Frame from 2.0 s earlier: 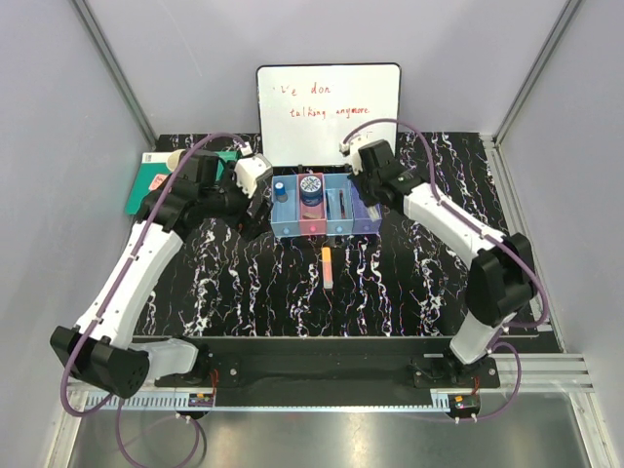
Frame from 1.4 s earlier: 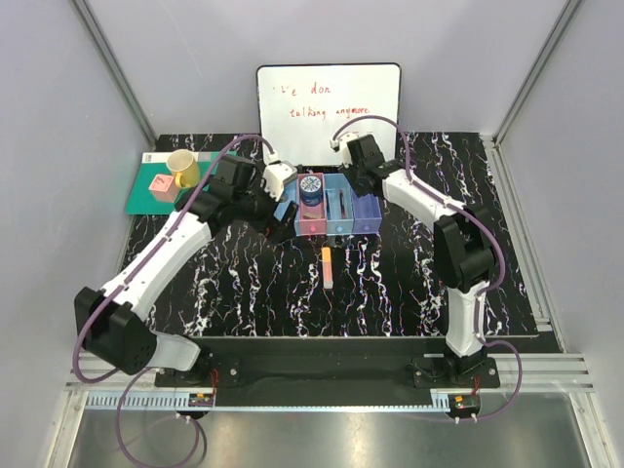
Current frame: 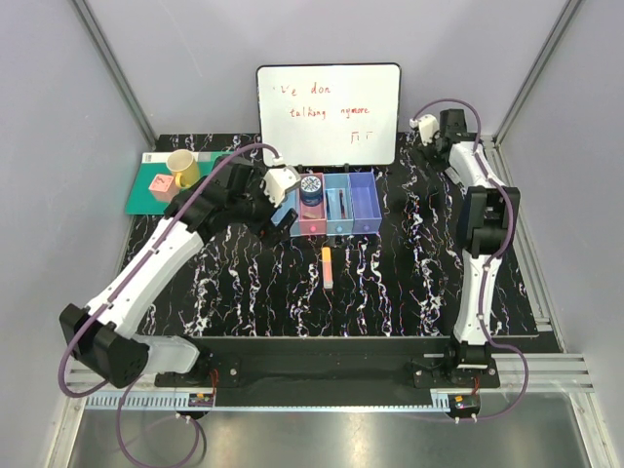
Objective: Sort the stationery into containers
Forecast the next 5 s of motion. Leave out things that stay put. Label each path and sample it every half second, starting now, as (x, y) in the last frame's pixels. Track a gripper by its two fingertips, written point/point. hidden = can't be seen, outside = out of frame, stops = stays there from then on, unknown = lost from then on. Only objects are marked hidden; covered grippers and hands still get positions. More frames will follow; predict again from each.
blue highlighter: (449, 171) (445, 166) (447, 163) (444, 164) (441, 164) (439, 164) (437, 163) (435, 162) (433, 165) (435, 184) (438, 207)
robot's left gripper: (269, 208)/(290, 235) (258, 197)/(280, 227) (261, 183)/(283, 212) (261, 178)/(283, 208) (259, 178)/(282, 207) (258, 177)/(281, 206) (257, 176)/(280, 205) (253, 171)/(277, 199) (250, 162)/(275, 191) (245, 159)/(271, 189) (231, 156)/(261, 186)
robot's right gripper: (426, 176)/(448, 161) (451, 178)/(473, 167) (439, 182)/(457, 172) (436, 181)/(446, 174) (434, 180)/(448, 174) (432, 177)/(451, 172) (432, 173)/(448, 168) (433, 172)/(444, 168) (435, 173)/(440, 170) (437, 197)/(442, 195) (441, 220)/(446, 217)

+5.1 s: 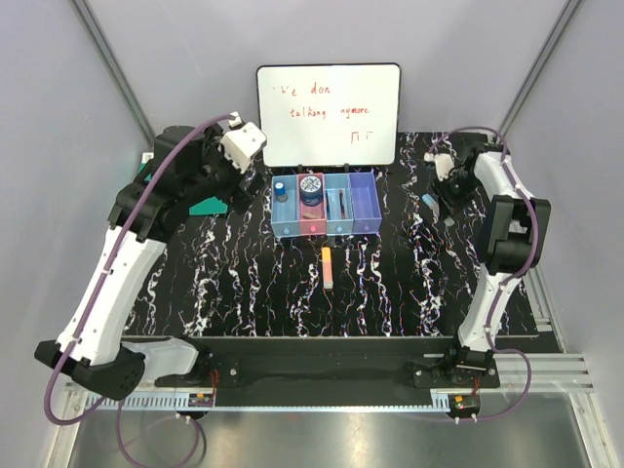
blue highlighter: (438, 210) (425, 189) (394, 188) (369, 196) (363, 197) (361, 202) stops
robot's left gripper: (230, 158)/(260, 188) (228, 165)/(257, 196) (229, 172)/(257, 204) (241, 175)/(266, 206) (249, 178)/(272, 209) (257, 181)/(279, 212) (279, 202)/(304, 224) (301, 234)/(331, 243) (312, 258)/(341, 265) (318, 258)/(341, 263) (335, 259)/(337, 259)
robot's right gripper: (442, 219)/(447, 216) (436, 194)/(442, 192) (385, 198)/(390, 197) (371, 207)/(375, 207) (366, 204)/(370, 203) (361, 203)/(369, 201) (367, 186)/(376, 183) (390, 155)/(402, 150) (395, 151)/(407, 147) (400, 144)/(413, 139) (404, 138)/(416, 134)

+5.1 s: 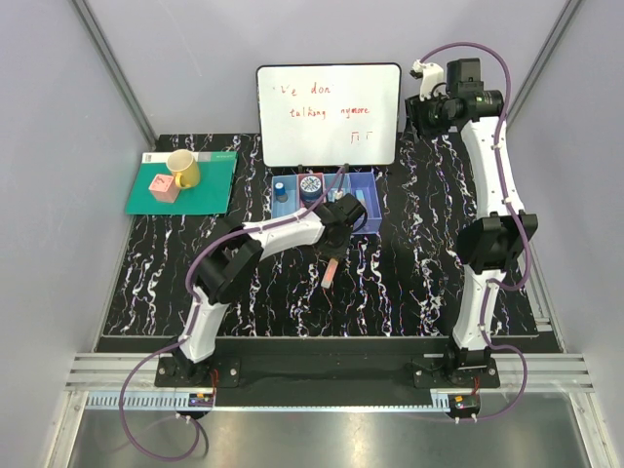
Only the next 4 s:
orange highlighter: (331, 269) (335, 254) (350, 178) (357, 187) (366, 195) (366, 201) stops
robot's left gripper: (335, 259)/(337, 259) (338, 250)/(344, 252) (351, 166)/(358, 167) (358, 173)/(363, 173) (366, 183)/(371, 183) (355, 190)/(375, 189) (348, 174)/(376, 179) (220, 164)/(260, 178) (189, 216)/(228, 229)
robot's right gripper: (404, 138)/(417, 134) (407, 140)/(420, 135) (419, 149)/(432, 143) (424, 155)/(438, 149) (424, 155)/(437, 149) (424, 155)/(438, 149) (416, 161)/(445, 148) (421, 180)/(453, 170) (422, 202)/(455, 190)

